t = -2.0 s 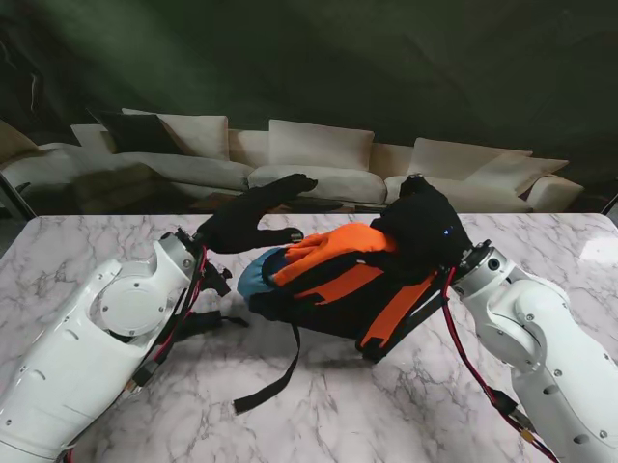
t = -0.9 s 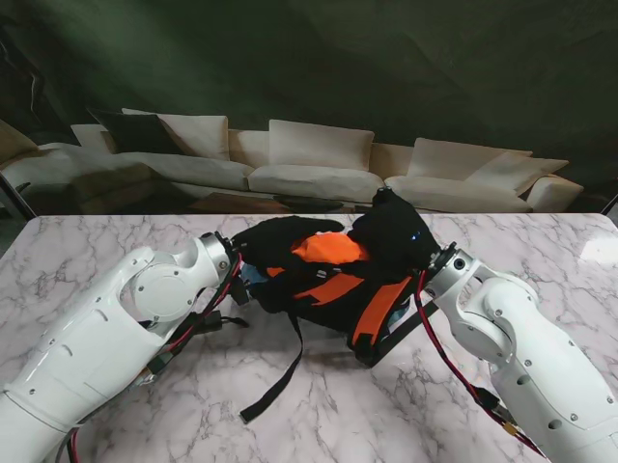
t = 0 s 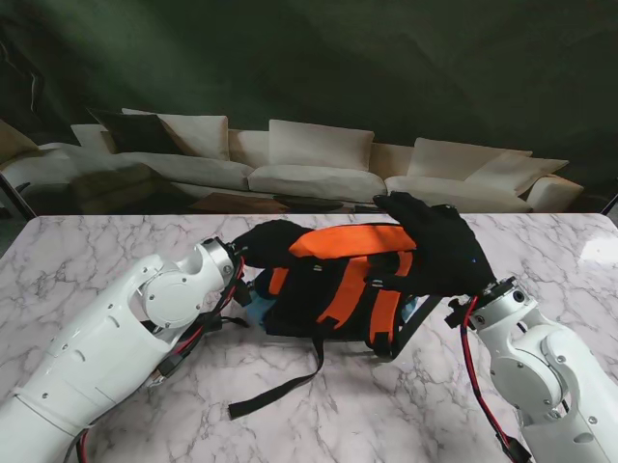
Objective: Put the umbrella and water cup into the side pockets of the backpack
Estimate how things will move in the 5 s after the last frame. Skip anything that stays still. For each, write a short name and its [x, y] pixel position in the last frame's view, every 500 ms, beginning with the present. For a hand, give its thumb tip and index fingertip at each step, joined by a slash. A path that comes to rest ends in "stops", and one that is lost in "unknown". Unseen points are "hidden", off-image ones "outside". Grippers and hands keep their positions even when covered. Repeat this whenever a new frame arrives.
orange and black backpack: [336, 285] [334, 287] [345, 298] [354, 306] stops
left hand: [322, 267]/[319, 241] [319, 273]/[314, 245] [300, 287]/[306, 253] [269, 298]/[283, 269] [276, 312]/[285, 292] [282, 323]/[291, 309] [282, 329]/[292, 310] [269, 315]/[286, 293] [219, 315]/[235, 280] [184, 331]/[195, 285] [155, 359]/[160, 303]
right hand: [369, 281]/[375, 199] [362, 275]/[358, 229] [361, 279]/[364, 240] [360, 282]/[368, 248] [358, 278]/[366, 244] [356, 275]/[364, 240] stops

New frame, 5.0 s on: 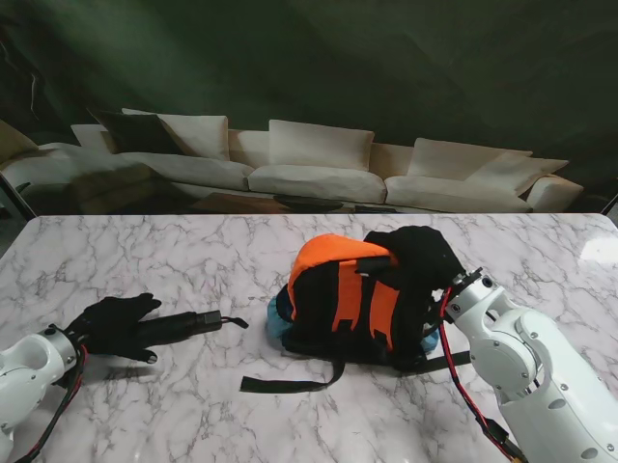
black folded umbrella: [157, 332] [157, 332] [157, 331] [157, 327] [156, 322] [157, 295] [173, 234] [242, 240] [273, 255] [283, 265] [283, 266]
left hand: [155, 359]/[160, 303] [148, 358]/[154, 309] [143, 356]/[149, 314] [140, 344]/[150, 314] [142, 341]/[147, 311] [143, 316]/[145, 287] [162, 262]/[160, 228] [225, 268]/[225, 231] [253, 283]/[256, 246] [272, 294]/[273, 258] [279, 299]/[278, 260]

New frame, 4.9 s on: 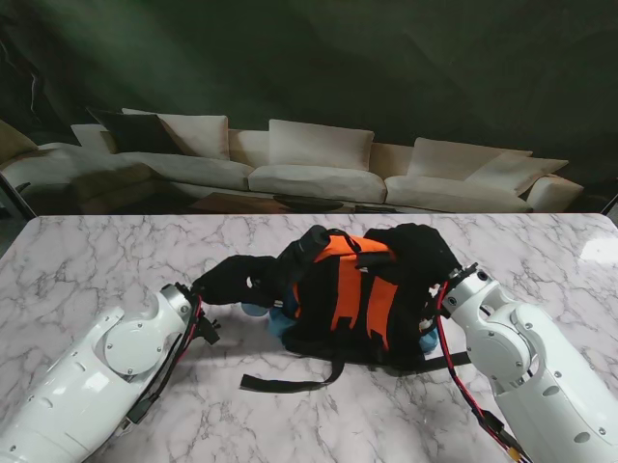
orange and black backpack: [355, 300] [355, 300] [355, 299] [356, 299] [355, 299] [355, 299] [355, 301] [351, 299] [348, 298] [345, 298] [341, 298]
black folded umbrella: [285, 271] [279, 249] [293, 238] [302, 239] [302, 244] [301, 248] [301, 262] [269, 271] [274, 272] [273, 268] [267, 278]
left hand: [281, 303]/[281, 263] [276, 282]/[272, 246] [292, 273]/[288, 236] [304, 278]/[299, 241] [307, 284]/[300, 247] [305, 284]/[300, 244] [305, 300]/[299, 256] [293, 306]/[290, 257] [288, 302]/[294, 256] [286, 299]/[291, 255] [269, 306]/[274, 259]
right hand: [358, 268]/[365, 236] [358, 268]/[365, 236] [357, 266]/[364, 234] [358, 265]/[363, 232] [354, 264]/[359, 232] [353, 265]/[358, 232] [354, 267]/[357, 236] [351, 266]/[356, 234] [346, 269]/[351, 234] [337, 271]/[344, 236] [334, 270]/[340, 236]

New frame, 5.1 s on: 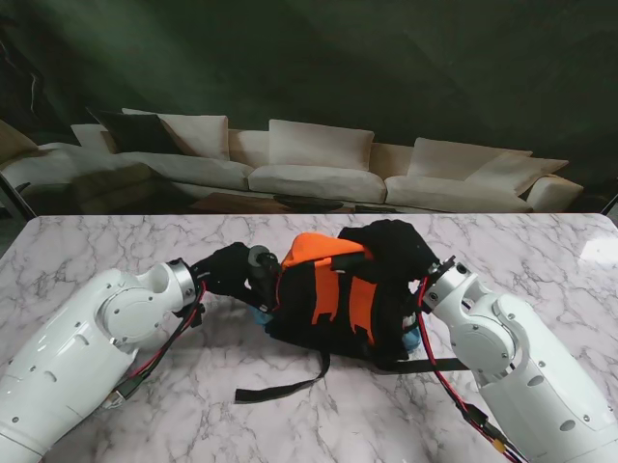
orange and black backpack: [340, 298] [337, 298] [335, 296] [335, 294] [336, 296] [334, 296] [334, 295] [335, 294] [335, 298] [326, 305] [327, 305]
black folded umbrella: [266, 281] [268, 286] [264, 278] [266, 272] [269, 279] [265, 283] [267, 275] [266, 281] [260, 294] [251, 302] [252, 302]
left hand: [266, 308]/[270, 260] [268, 313]/[273, 267] [267, 303]/[266, 263] [272, 292]/[271, 253] [271, 297]/[275, 258] [261, 295]/[269, 245] [265, 282]/[271, 246] [246, 280]/[256, 249] [233, 253]/[236, 226] [240, 276]/[243, 256] [243, 274]/[243, 255]
right hand: [333, 270]/[339, 235] [328, 272]/[334, 237] [327, 270]/[333, 236] [326, 270]/[334, 235] [325, 273]/[332, 237] [324, 273]/[331, 237] [323, 272]/[330, 237] [327, 269]/[334, 234] [323, 267]/[330, 231] [327, 259]/[331, 225] [339, 251]/[327, 203]

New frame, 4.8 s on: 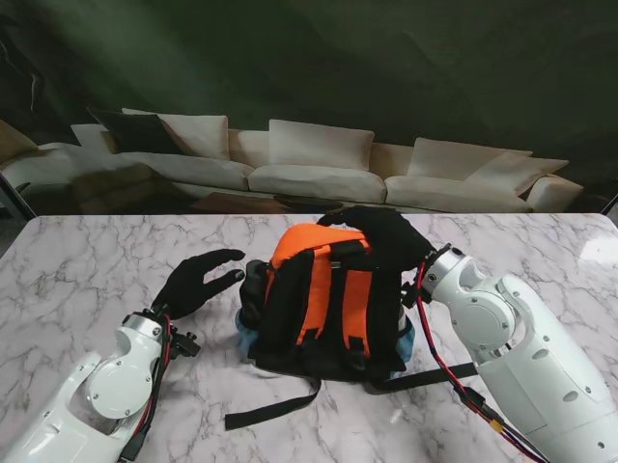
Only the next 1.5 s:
orange and black backpack: [327, 304] [327, 308] [327, 317] [326, 320]
black folded umbrella: [253, 301] [251, 305] [249, 314] [249, 317]
right hand: [331, 264]/[318, 223] [353, 228]/[343, 171] [418, 207]/[422, 156] [406, 248]/[412, 215]

